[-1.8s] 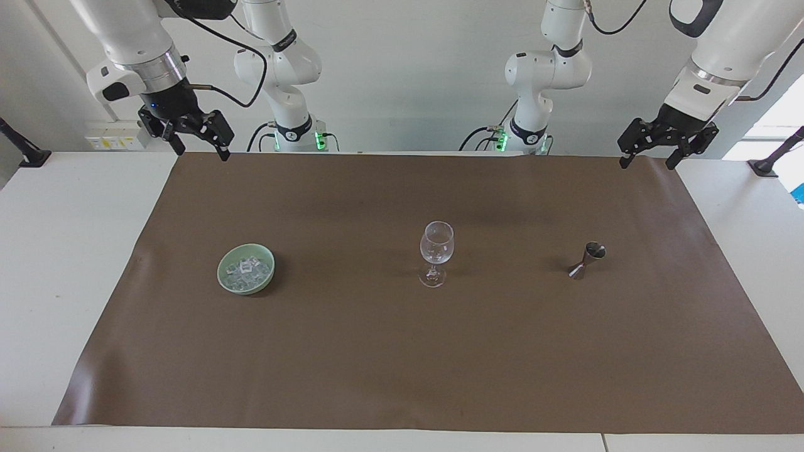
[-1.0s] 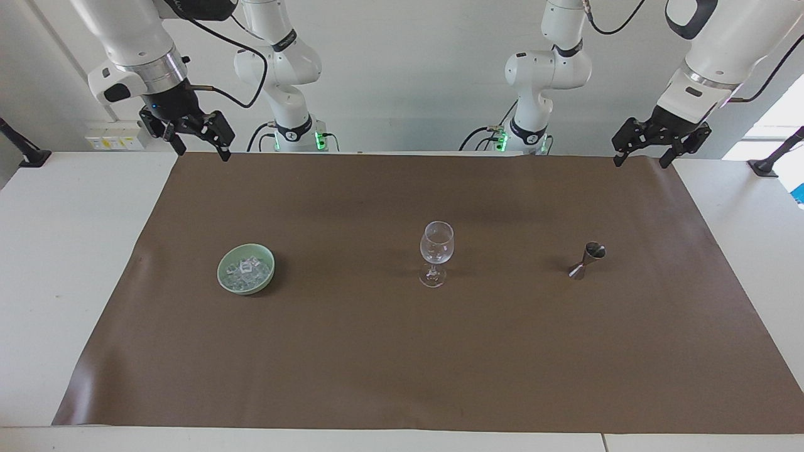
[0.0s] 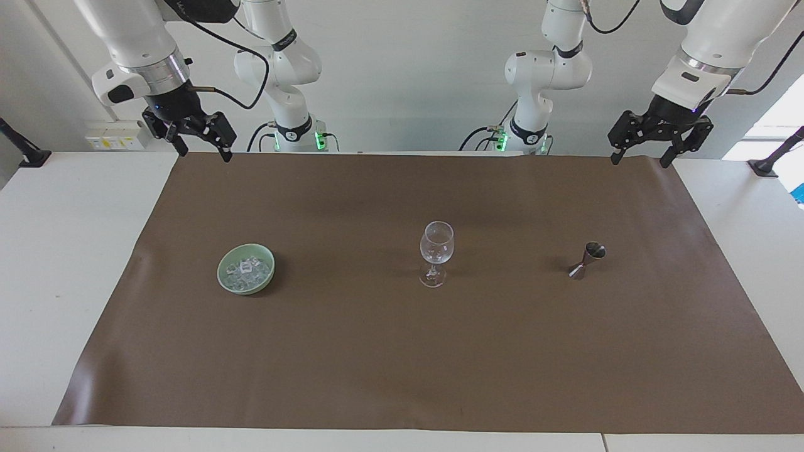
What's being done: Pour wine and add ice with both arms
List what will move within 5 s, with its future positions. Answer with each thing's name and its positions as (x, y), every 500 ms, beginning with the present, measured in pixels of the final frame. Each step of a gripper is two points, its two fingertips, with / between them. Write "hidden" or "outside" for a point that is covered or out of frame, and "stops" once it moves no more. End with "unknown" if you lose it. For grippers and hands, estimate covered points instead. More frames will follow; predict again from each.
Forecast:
robot's left gripper: (617, 162)/(663, 165) (616, 169)/(661, 172) (611, 173)/(656, 176) (610, 172)/(655, 175) (610, 174)/(654, 177) (622, 174)/(668, 176) (647, 180)/(692, 180) (649, 205)/(677, 199) (652, 229)/(664, 211) (659, 245)/(657, 220) (654, 257)/(644, 227)

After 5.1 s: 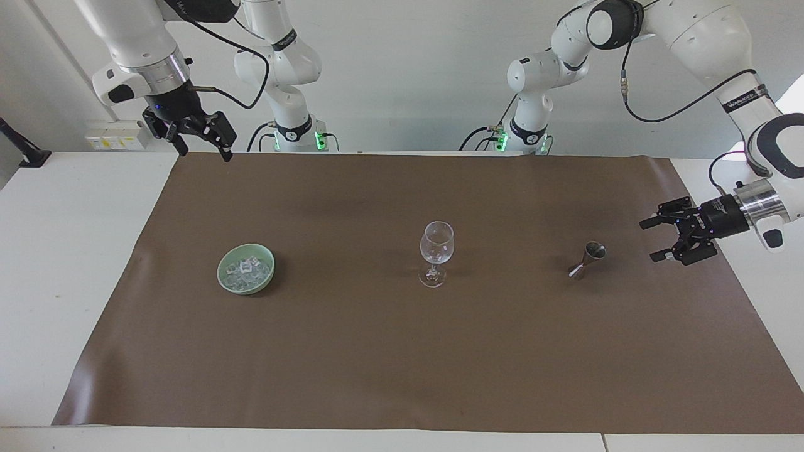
robot's left gripper: (652, 257)/(642, 227) (638, 263)/(624, 233) (621, 269)/(607, 239) (613, 273)/(598, 244) (602, 275)/(584, 247) (599, 276)/(580, 248) (598, 276)/(578, 248) (598, 276)/(577, 249) (593, 274)/(577, 255) (588, 270)/(581, 261) (588, 268)/(583, 262)

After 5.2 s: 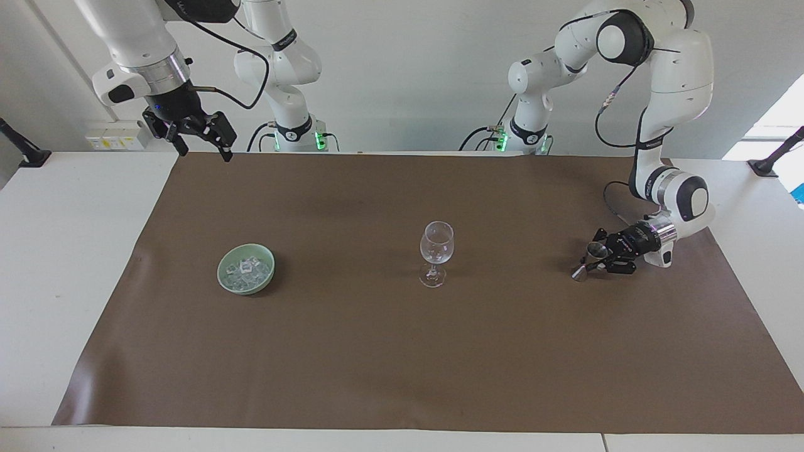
steel jigger: (589, 260) (594, 257) (581, 249) (559, 248) (540, 244) (520, 232) (496, 234) (475, 236) (477, 241) (471, 245) (466, 247)
robot's left gripper: (588, 269)/(584, 263) (594, 267)/(589, 261) (578, 259)/(574, 252) (556, 260)/(552, 253) (538, 253)/(534, 246) (519, 243)/(515, 235) (498, 243)/(493, 236) (477, 245)/(473, 239) (480, 250)/(476, 245) (473, 253)/(471, 248) (469, 255)/(467, 251)

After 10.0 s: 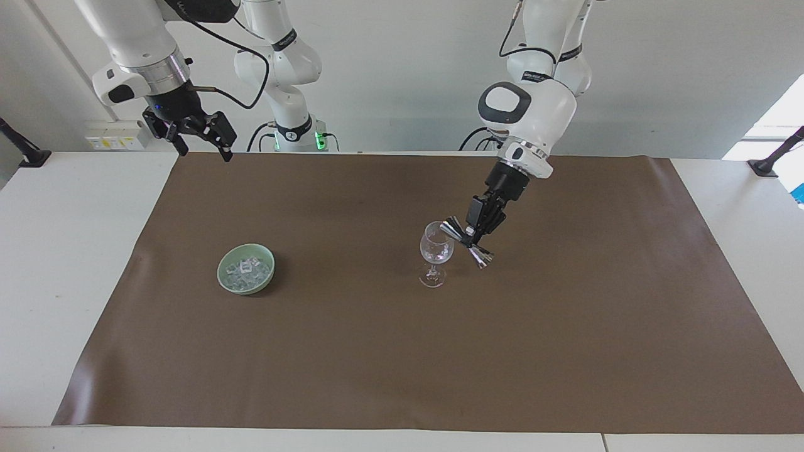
steel jigger: (466, 242) (488, 247) (507, 248) (530, 249) (548, 245) (575, 251) (605, 264) (624, 275) (620, 278) (609, 277) (603, 276)
robot's left gripper: (467, 246)/(470, 247) (495, 253)/(495, 253) (507, 254)/(506, 253) (535, 256)/(532, 253) (551, 254)/(547, 250) (576, 257)/(571, 251) (608, 273)/(601, 266) (625, 287)/(618, 281) (618, 288)/(612, 282) (606, 286)/(600, 280) (604, 286)/(597, 280)
robot's right gripper: (186, 153)/(227, 159) (186, 153)/(227, 159) (186, 153)/(227, 158) (187, 152)/(228, 158) (189, 154)/(230, 159) (197, 161)/(238, 166) (208, 163)/(248, 166) (215, 183)/(257, 181) (214, 192)/(256, 189) (212, 190)/(253, 189) (211, 202)/(251, 202)

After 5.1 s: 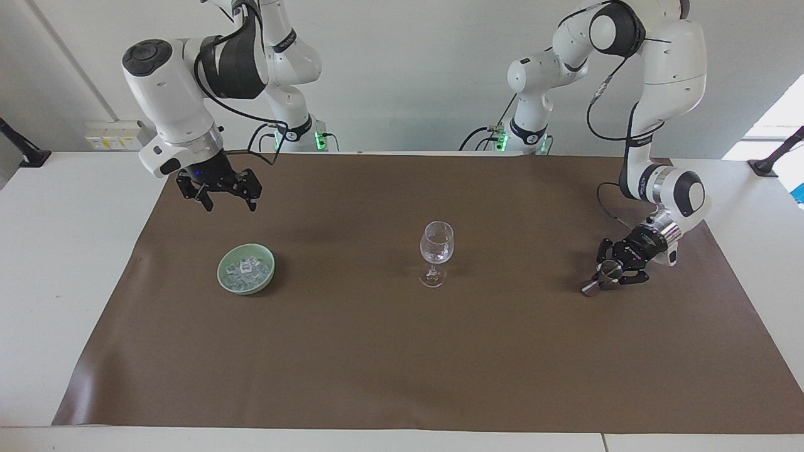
clear ice cube: (246, 267) (246, 267) (246, 267) (246, 267) (246, 267) (246, 267) (246, 267) (241, 261) (236, 243) (257, 226) (286, 217)
robot's left gripper: (602, 286)/(596, 280) (602, 286)/(594, 279) (613, 291)/(587, 265) (609, 284)/(587, 257) (626, 276)/(610, 252) (645, 269)/(641, 248) (649, 246)/(664, 232) (673, 214)/(704, 207) (657, 176)/(697, 178) (633, 175)/(674, 177) (632, 174)/(672, 175)
robot's right gripper: (212, 208)/(252, 208) (211, 239)/(252, 237) (219, 258)/(258, 253) (230, 267)/(257, 262) (232, 268)/(257, 264) (235, 268)/(253, 265) (239, 267)/(250, 266) (237, 263)/(248, 261) (225, 240)/(236, 240) (249, 222)/(261, 223) (306, 211)/(318, 212)

